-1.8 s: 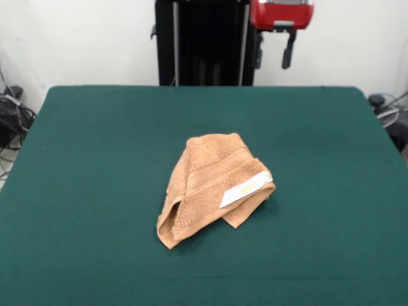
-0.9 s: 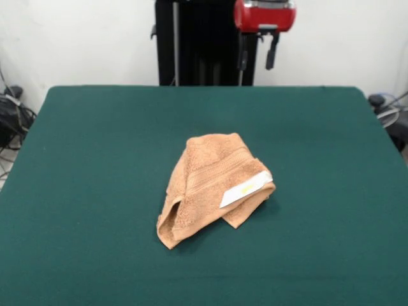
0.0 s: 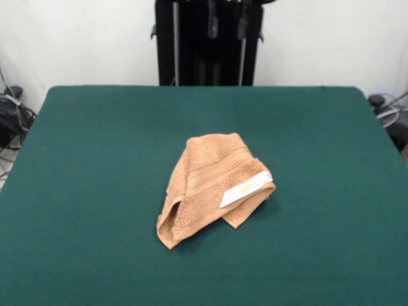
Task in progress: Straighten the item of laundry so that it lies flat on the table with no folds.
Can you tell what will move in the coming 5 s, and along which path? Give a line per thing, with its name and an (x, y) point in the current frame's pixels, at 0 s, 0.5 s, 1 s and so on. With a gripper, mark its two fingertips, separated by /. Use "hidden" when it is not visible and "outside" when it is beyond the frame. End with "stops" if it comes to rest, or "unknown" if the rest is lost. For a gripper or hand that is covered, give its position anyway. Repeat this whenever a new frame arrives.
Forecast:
gripper: (242, 40)/(222, 39) (244, 30)/(223, 30) (258, 47)/(237, 48) (276, 77)/(256, 80) (271, 111)/(251, 113) (269, 133)/(249, 136) (268, 157)/(246, 160) (259, 169)/(237, 172) (256, 171)/(233, 174) stops

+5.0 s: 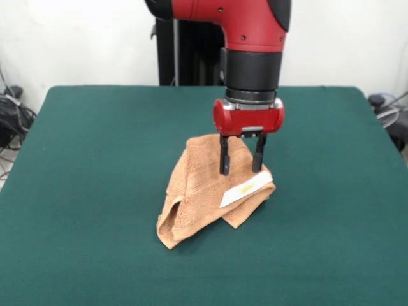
gripper: (256, 171)/(233, 174) (263, 168)/(240, 171) (268, 167)/(244, 169) (277, 163)/(254, 166) (301, 169)/(278, 172) (304, 184)/(281, 187) (265, 193)/(241, 194) (236, 190)/(213, 189) (234, 187)/(211, 185) (247, 180)/(224, 178) (240, 154)/(214, 150)

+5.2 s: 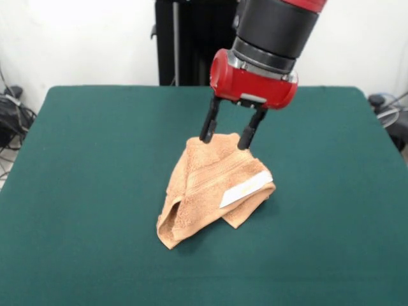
gripper: (241, 147)/(214, 143) (248, 145)/(219, 142) (214, 99)/(185, 95) (261, 100)/(234, 98) (272, 91)/(245, 90) (286, 70)/(258, 69) (314, 69)/(286, 70) (321, 71)/(294, 71) (311, 87)/(285, 88) (302, 125)/(277, 126) (296, 154)/(274, 155)

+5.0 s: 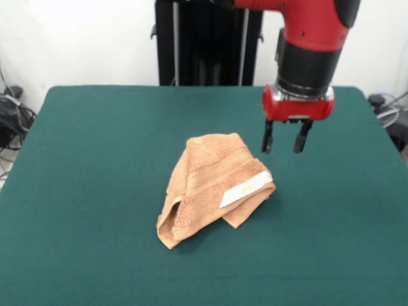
orange towel: (214, 185) (215, 185) (215, 186) (212, 188) (203, 191) (189, 194) (185, 197) stops
gripper: (297, 151)/(274, 152) (286, 162)/(265, 163) (274, 171)/(255, 171) (269, 174)/(252, 173) (256, 174)/(238, 173) (247, 173)/(230, 171) (247, 173)/(229, 170) (243, 174)/(226, 170) (237, 177)/(220, 174) (234, 177)/(217, 173) (234, 173)/(217, 169)

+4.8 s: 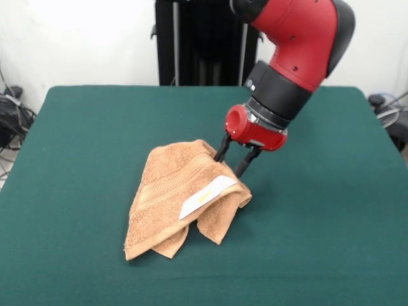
orange towel: (184, 197) (182, 198) (182, 198) (182, 198) (182, 198) (182, 198) (182, 198) (179, 199) (177, 199) (171, 201) (159, 203)
gripper: (235, 176)/(218, 172) (236, 167)/(218, 161) (241, 155)/(222, 149) (244, 159)/(223, 152) (241, 180)/(222, 174) (233, 191)/(214, 186) (222, 201)/(204, 197) (210, 205)/(192, 201) (207, 205)/(189, 201) (199, 203)/(179, 198) (167, 197)/(144, 190)

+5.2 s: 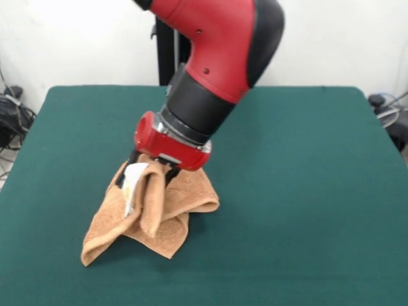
orange towel: (154, 204) (152, 206) (152, 209) (151, 210) (148, 212) (149, 211) (149, 212) (148, 212) (139, 215) (128, 218) (121, 220)
gripper: (152, 197)/(127, 189) (145, 201)/(121, 194) (161, 212)/(136, 206) (165, 231)/(139, 227) (159, 234)/(132, 232) (172, 231)/(145, 230) (172, 234)/(145, 234) (166, 236)/(140, 237) (151, 239)/(125, 240) (122, 247)/(95, 247) (114, 251)/(87, 251)

